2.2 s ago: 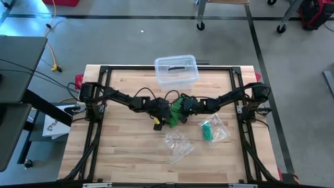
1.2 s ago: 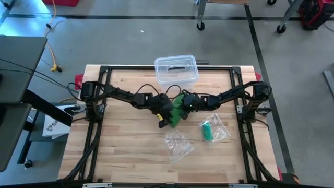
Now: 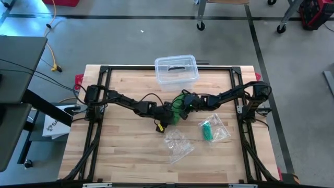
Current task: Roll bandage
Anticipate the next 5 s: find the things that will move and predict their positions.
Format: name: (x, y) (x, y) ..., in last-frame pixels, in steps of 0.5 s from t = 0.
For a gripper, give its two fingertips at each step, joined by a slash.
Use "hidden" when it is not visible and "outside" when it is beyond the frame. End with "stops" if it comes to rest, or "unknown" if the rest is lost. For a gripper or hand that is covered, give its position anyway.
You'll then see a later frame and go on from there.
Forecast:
green bandage: (176, 110) (175, 113) (175, 115) stops
empty clear plastic bag: (178, 146) (178, 150) (178, 152) stops
robot's left gripper: (172, 118)/(170, 124) (168, 129)/(167, 131) (170, 129)/(169, 131) (171, 129)/(170, 131) (171, 126)/(170, 131) (170, 123)/(166, 130) (173, 116)/(170, 123) (171, 126)/(169, 131) (172, 128)/(170, 133) (173, 125)/(171, 133) (176, 122)/(173, 130)
robot's right gripper: (182, 109)/(183, 107) (180, 113)/(181, 111) (177, 116)/(178, 112) (177, 109)/(178, 106) (177, 109)/(178, 107) (177, 110)/(178, 108) (177, 110)/(178, 108) (177, 111)/(178, 109) stops

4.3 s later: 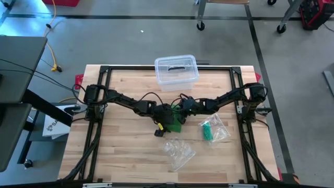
robot's left gripper: (173, 125)/(170, 132) (175, 124)/(172, 132) (176, 121)/(172, 129) (176, 116)/(174, 124) (171, 130)/(169, 133) (171, 133)/(170, 134) (169, 127)/(168, 129) (168, 123)/(166, 128) (170, 125)/(167, 131) (168, 125)/(167, 130) (171, 127)/(170, 132)
robot's right gripper: (177, 113)/(178, 111) (177, 113)/(178, 111) (177, 113)/(178, 111) (177, 113)/(178, 111) (176, 117)/(177, 116) (175, 116)/(176, 114) (178, 108)/(180, 105) (176, 120)/(176, 116) (177, 120)/(178, 116) (180, 112)/(182, 108) (180, 112)/(183, 108)

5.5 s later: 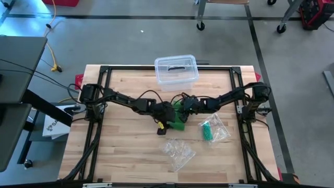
green bandage: (177, 116) (178, 114) (178, 112) (178, 110) (178, 110) (178, 109) (179, 108) (179, 107) (178, 104) (179, 101) (180, 100)
robot's left gripper: (175, 123)/(173, 128) (175, 125)/(174, 131) (177, 117)/(176, 123) (176, 117)/(175, 122) (175, 125)/(175, 131) (176, 122)/(175, 127) (174, 119)/(174, 124) (170, 116)/(170, 122) (168, 117)/(168, 123) stops
robot's right gripper: (180, 112)/(183, 108) (180, 111)/(182, 108) (180, 112)/(182, 108) (180, 113)/(182, 110) (179, 122)/(180, 119) (179, 109)/(182, 105) (180, 106)/(182, 102) (178, 110)/(180, 104) (179, 107)/(180, 105) (178, 103)/(179, 101) (181, 94)/(183, 92)

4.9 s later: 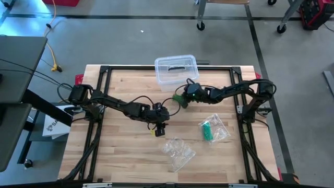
empty clear plastic bag: (178, 154) (178, 154) (178, 154) (178, 154) (178, 154) (178, 152) (178, 148) (177, 146) (176, 144) (175, 142) (174, 140)
robot's left gripper: (167, 118)/(168, 124) (166, 119)/(167, 125) (162, 127)/(163, 133) (165, 143)/(165, 149) (164, 148)/(165, 155) (167, 146)/(167, 153) (169, 155)/(168, 163) (174, 148)/(174, 155) (173, 147)/(173, 153) (171, 147)/(171, 151) (159, 146)/(159, 149)
robot's right gripper: (181, 96)/(182, 95) (179, 98)/(180, 95) (178, 133)/(177, 130) (194, 164)/(193, 161) (191, 164)/(189, 159) (188, 160)/(188, 158) (186, 161)/(186, 161) (179, 151)/(179, 151) (176, 152)/(176, 152) (175, 154)/(175, 154) (170, 156)/(170, 150)

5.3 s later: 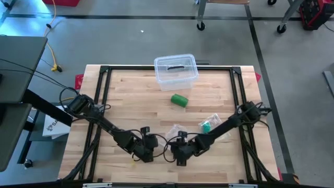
robot's left gripper: (156, 141)/(157, 144) (159, 144)/(159, 147) (169, 152)/(168, 155) (170, 149)/(169, 152) (170, 148)/(170, 151) (171, 149)/(170, 152) (171, 151)/(171, 154) (174, 150)/(173, 153) stops
robot's right gripper: (173, 152)/(173, 146) (174, 151)/(174, 151) (174, 159)/(174, 158) (178, 153)/(178, 149) (182, 161)/(181, 156) (184, 156)/(184, 155) (183, 155)/(183, 155) (181, 154)/(181, 154) (181, 155)/(181, 155) (178, 152)/(178, 147) (178, 152)/(178, 151)

